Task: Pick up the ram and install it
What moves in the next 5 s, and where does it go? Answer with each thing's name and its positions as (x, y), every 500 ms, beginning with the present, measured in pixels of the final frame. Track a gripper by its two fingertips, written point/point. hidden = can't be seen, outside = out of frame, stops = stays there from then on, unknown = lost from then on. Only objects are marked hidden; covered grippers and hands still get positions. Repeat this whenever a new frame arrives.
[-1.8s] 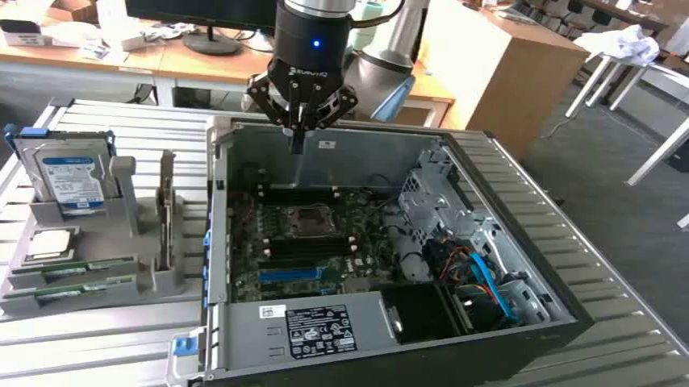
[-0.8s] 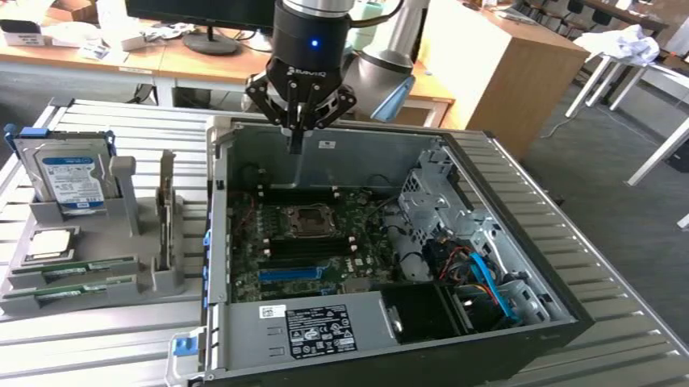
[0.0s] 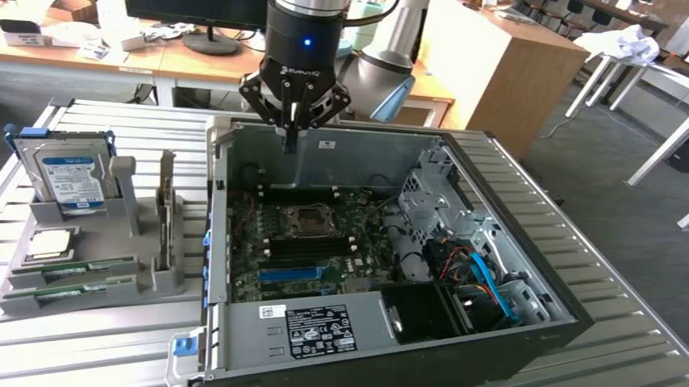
gripper: (290, 150)/(289, 150) (285, 150)/(285, 150) (279, 150)/(279, 150) (273, 150)/(273, 150) (269, 149)/(268, 149) (265, 149)/(265, 149) (262, 149)/(262, 149) (260, 149)/(260, 149) (258, 149)/(257, 149) stops

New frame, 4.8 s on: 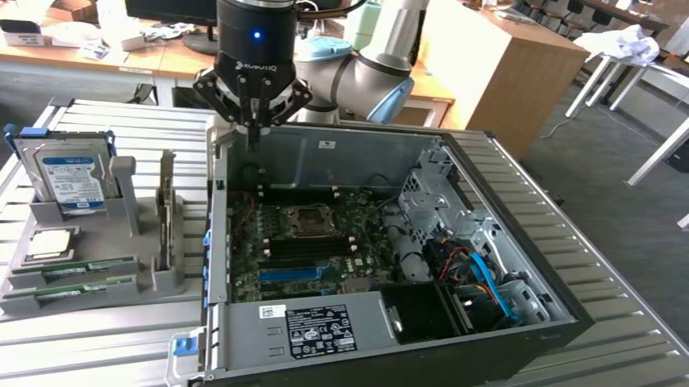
gripper: (254, 149)/(253, 149) (251, 149)/(251, 149) (249, 149)/(249, 149) (247, 149)/(247, 149) (245, 149)/(245, 149) (243, 148)/(243, 148) (241, 148)/(241, 148) (239, 148)/(239, 148) (237, 148)/(237, 148) stops

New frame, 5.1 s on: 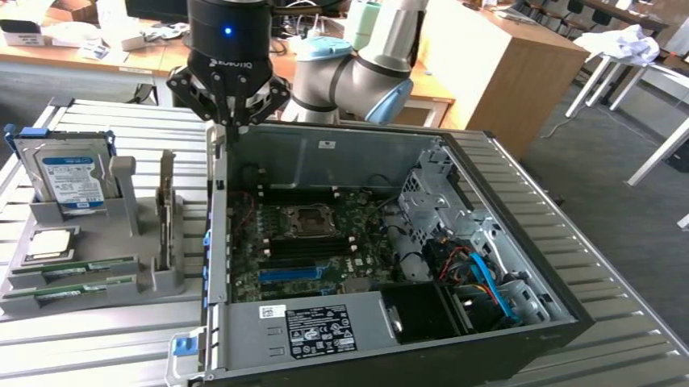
gripper: (233, 148)/(233, 148) (230, 148)/(230, 148) (227, 148)/(227, 148) (225, 148)/(224, 148) (222, 148)/(222, 148) (218, 147)/(217, 147) (212, 147)/(212, 147) (207, 147)/(207, 147) (202, 147)/(202, 147) (198, 147)/(198, 147) (194, 146)/(194, 146)

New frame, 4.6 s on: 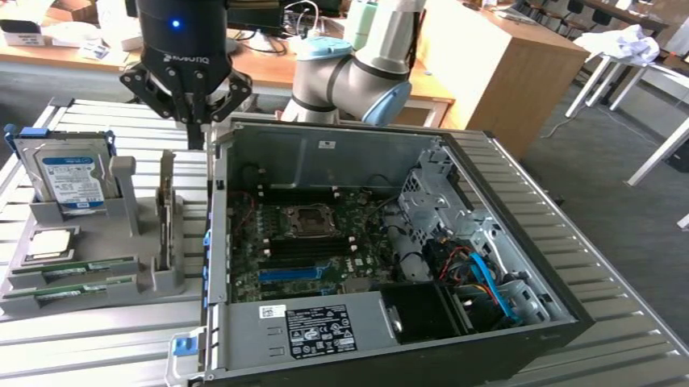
gripper: (197, 147)/(197, 147) (193, 146)/(193, 146) (187, 146)/(187, 146) (181, 146)/(181, 146) (175, 146)/(175, 146) (169, 145)/(169, 145) (162, 145)/(162, 145) (156, 145)/(155, 145) (150, 145)/(149, 145) (144, 144)/(144, 144) (138, 144)/(138, 144)

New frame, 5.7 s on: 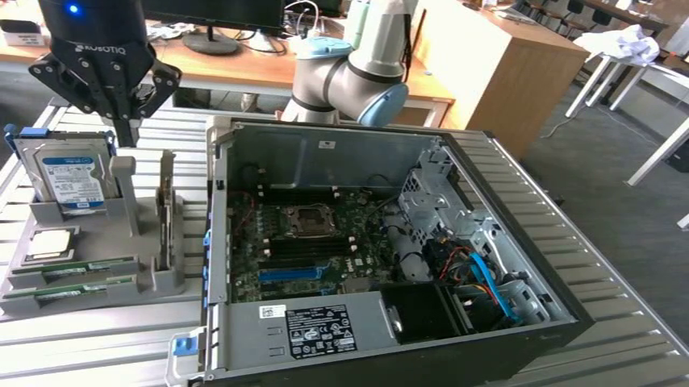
gripper: (130, 144)/(130, 144) (126, 144)/(126, 144) (122, 144)/(122, 144) (117, 143)/(117, 143) (112, 143)/(112, 143) (107, 143)/(107, 143) (102, 143)/(102, 143) (97, 143)/(97, 143) (92, 142)/(91, 142) (84, 142)/(84, 142) (77, 142)/(77, 142)

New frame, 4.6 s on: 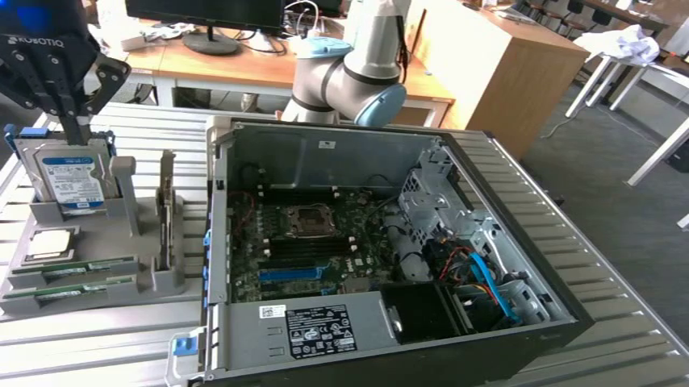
gripper: (82, 142)/(82, 142) (76, 142)/(76, 142) (72, 142)/(71, 142) (71, 142)/(70, 142) (70, 142)/(70, 142) (70, 143)/(70, 143) (69, 145)/(69, 145) (67, 148)/(67, 148) (65, 153)/(65, 153) stops

